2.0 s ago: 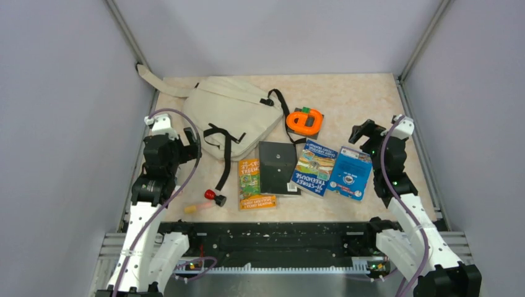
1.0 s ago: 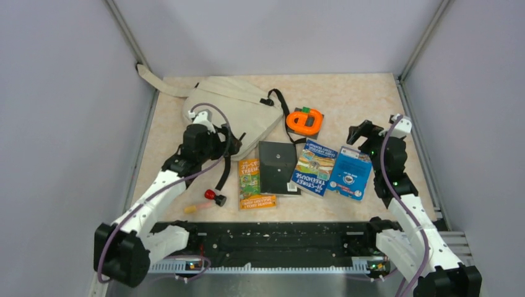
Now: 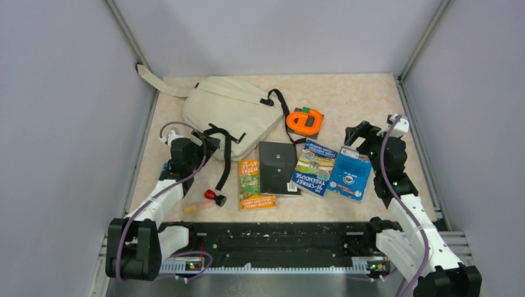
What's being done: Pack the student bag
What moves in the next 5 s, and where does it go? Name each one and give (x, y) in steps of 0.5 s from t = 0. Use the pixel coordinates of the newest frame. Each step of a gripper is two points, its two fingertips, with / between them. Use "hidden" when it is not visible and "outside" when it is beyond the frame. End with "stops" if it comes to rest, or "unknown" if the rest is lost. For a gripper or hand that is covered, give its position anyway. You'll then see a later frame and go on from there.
cream canvas backpack: (232, 116) (232, 116) (232, 116) (232, 116) (224, 116) (213, 117) (210, 118) (209, 120) stops
robot's left gripper: (207, 156)/(218, 140) (211, 159)/(219, 142) (217, 158)/(224, 142) (219, 150)/(223, 138) (209, 133)/(209, 133) (197, 123)/(197, 123) (211, 114)/(211, 114) (217, 117)/(217, 117) (218, 120)/(218, 120) stops
robot's right gripper: (348, 128)/(371, 135) (348, 128)/(370, 135) (348, 128)/(370, 135) (348, 128)/(370, 135) (347, 128)/(370, 135) (345, 130)/(367, 136) (337, 132)/(359, 137) (292, 150)/(308, 135) (248, 165)/(258, 139) (230, 165)/(239, 139) (228, 145)/(237, 131)

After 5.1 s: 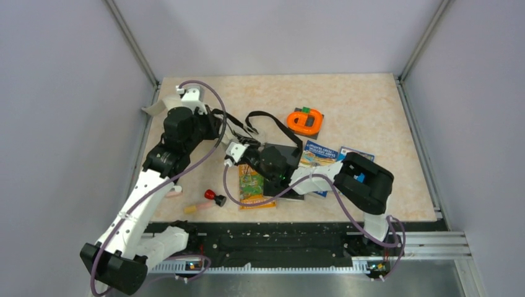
cream canvas backpack: (211, 122) (214, 117) (221, 117) (232, 120) (241, 123) (242, 125) (242, 125) (247, 116) (256, 117) (268, 124) (269, 123)
black notebook: (283, 171) (284, 174) (288, 181) (296, 191) (303, 199) (303, 199) (303, 201) stops
blue Treehouse book: (315, 168) (316, 169) (320, 173) (327, 178) (332, 182) stops
flat blue package: (352, 174) (352, 174) (355, 174) (361, 175) (366, 176) stops
robot's left gripper: (221, 120)/(221, 120) (200, 107)/(219, 111) (206, 112)/(229, 125) (209, 111)/(227, 114) (215, 114)/(227, 115) (221, 113)/(227, 113) (217, 112)/(217, 112) (216, 113)/(216, 113) (221, 116)/(221, 116) (221, 119)/(221, 119) (212, 119)/(212, 119)
robot's right gripper: (230, 140)/(234, 134) (227, 115)/(229, 113) (259, 113)/(260, 112) (270, 124)/(272, 123) (269, 127)/(270, 126) (266, 131)/(267, 129) (267, 129)/(268, 128) (274, 112)/(276, 111) (286, 114)/(288, 112) (301, 114)/(303, 114) (303, 114)/(311, 112)

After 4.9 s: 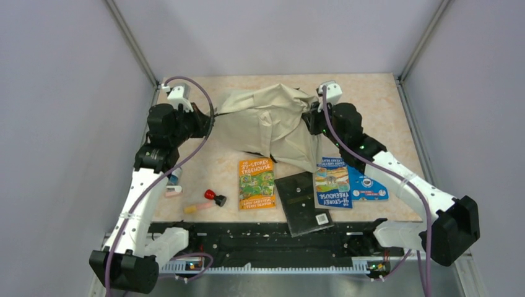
robot's left gripper: (212, 119)/(212, 119) (218, 119)/(218, 119) (219, 119)/(219, 119) (219, 119)/(219, 119) (219, 119)/(219, 119) (219, 119)/(219, 119) (215, 120)/(215, 120) (208, 121)/(208, 121) (208, 121)/(208, 121) (215, 122)/(215, 122) (220, 126)/(220, 126)
robot's right gripper: (305, 114)/(307, 113) (308, 109)/(329, 105) (286, 110)/(301, 99) (259, 128)/(271, 121) (255, 129)/(266, 123) (265, 119)/(266, 119) (268, 119)/(269, 118) (270, 118)/(270, 118) (267, 121)/(275, 117) (251, 130)/(264, 110) (238, 132)/(244, 109)

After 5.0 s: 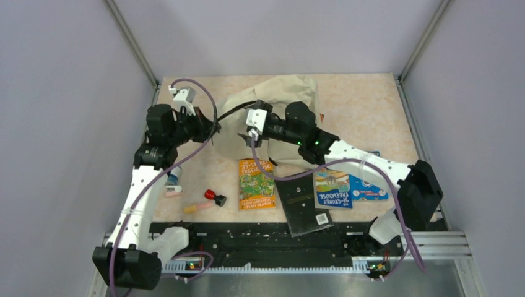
cream canvas backpack: (269, 121) (270, 120) (270, 120) (270, 120) (270, 120) (271, 119) (275, 116) (276, 116) (269, 111) (262, 105) (260, 104)
robot's left gripper: (220, 126)/(220, 126) (226, 129)/(226, 129) (228, 132)/(228, 132) (228, 132)/(228, 132) (229, 133)/(229, 133) (229, 132)/(229, 132) (231, 132)/(231, 132) (230, 132)/(230, 132) (222, 128)/(222, 128) (210, 123)/(210, 123) (206, 123)/(206, 123)
robot's right gripper: (238, 132)/(243, 109) (236, 118)/(241, 101) (234, 110)/(237, 98) (235, 111)/(239, 95) (232, 102)/(232, 101) (235, 95)/(235, 95) (242, 85)/(243, 85) (246, 80)/(246, 80) (247, 66)/(248, 66) (261, 52)/(261, 52) (279, 54)/(281, 53)

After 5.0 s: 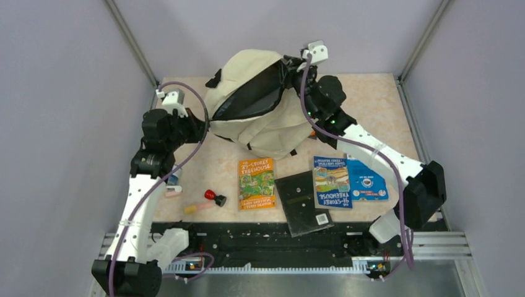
cream canvas backpack: (260, 103) (245, 124) (243, 132) stops
robot's left gripper: (208, 124)/(208, 124) (220, 126)/(220, 126) (229, 149)/(229, 149) (214, 157)/(226, 150) (215, 156)/(220, 152) (227, 167)/(231, 165) (210, 160)/(218, 156) (209, 154)/(217, 148) (208, 153)/(214, 148) (204, 151)/(208, 148) (204, 150)/(205, 149)
robot's right gripper: (278, 57)/(284, 55) (278, 72)/(302, 64) (252, 112)/(268, 103) (245, 151)/(258, 139) (234, 161)/(245, 148) (235, 160)/(246, 147) (232, 163)/(243, 153) (222, 179)/(234, 173) (213, 176)/(224, 171) (211, 173)/(221, 168) (214, 165)/(219, 162)

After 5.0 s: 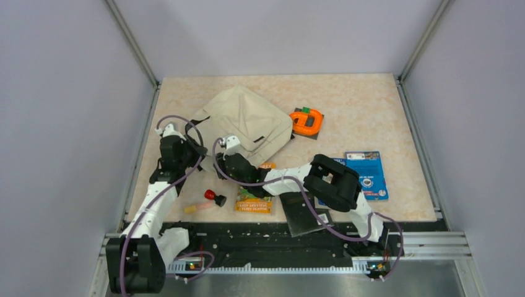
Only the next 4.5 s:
cream canvas backpack: (240, 131) (240, 131) (241, 133) (240, 135) (239, 136) (238, 137) (236, 140) (239, 144) (242, 144) (244, 144)
robot's left gripper: (204, 150)/(205, 149) (207, 149)/(207, 149) (207, 142)/(207, 142) (205, 140)/(205, 140) (203, 141)/(203, 141) (204, 139)/(204, 139) (233, 124)/(233, 124) (265, 117)/(265, 117) (259, 116)/(278, 118) (250, 111)/(271, 114)
robot's right gripper: (214, 164)/(219, 162) (229, 163)/(229, 163) (241, 165)/(241, 165) (250, 165)/(250, 165) (263, 155)/(263, 155) (270, 148)/(270, 148) (276, 143)/(293, 138) (293, 139)/(315, 134) stops

